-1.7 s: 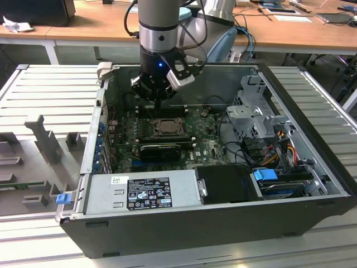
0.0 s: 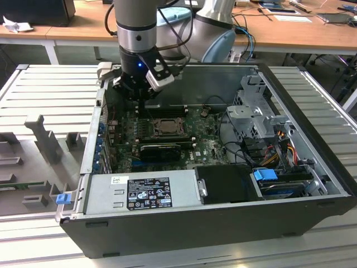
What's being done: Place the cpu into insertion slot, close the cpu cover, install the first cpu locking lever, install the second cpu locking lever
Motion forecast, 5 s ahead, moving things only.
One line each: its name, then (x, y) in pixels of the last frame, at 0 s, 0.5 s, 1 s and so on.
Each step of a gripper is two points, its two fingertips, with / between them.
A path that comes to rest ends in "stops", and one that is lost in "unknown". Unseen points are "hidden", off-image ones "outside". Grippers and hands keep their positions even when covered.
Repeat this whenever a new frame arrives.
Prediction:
first metal cpu locking lever: (150, 114) (150, 114) (150, 114) (150, 114) (152, 113) (158, 113) (162, 113) (165, 114) stops
gripper: (142, 111)/(142, 111) (139, 111)/(138, 111) (138, 108)/(138, 108) (140, 107)/(140, 107) (146, 106)/(146, 106) (153, 106)/(152, 106) (160, 106)/(160, 106) (163, 105)/(162, 105) (163, 104)/(162, 104) (165, 107)/(165, 107) (165, 109)/(165, 109)

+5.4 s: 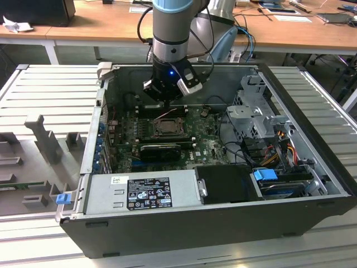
gripper: (167, 110)/(166, 110) (169, 111)/(169, 111) (170, 112)/(170, 112) (171, 114)/(171, 114) (172, 114)/(172, 114) (173, 115)/(173, 115) stops

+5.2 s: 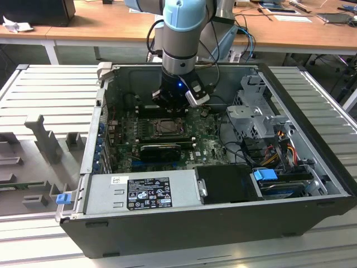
gripper: (173, 117)/(173, 117) (173, 113)/(173, 113) (174, 114)/(173, 114) (174, 115)/(174, 115) (174, 115)/(174, 115) (174, 113)/(174, 113) (174, 107)/(174, 107) (175, 102)/(175, 102) (176, 106)/(175, 106) (176, 113)/(176, 113) (176, 118)/(176, 118)

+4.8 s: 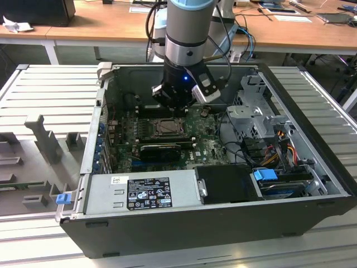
gripper: (176, 117)/(176, 117) (176, 122)/(176, 122) (176, 128)/(175, 128) (167, 129)/(167, 129) (162, 132)/(162, 132) (159, 135)/(159, 135) (157, 135)/(157, 135) (155, 136)/(155, 136) stops

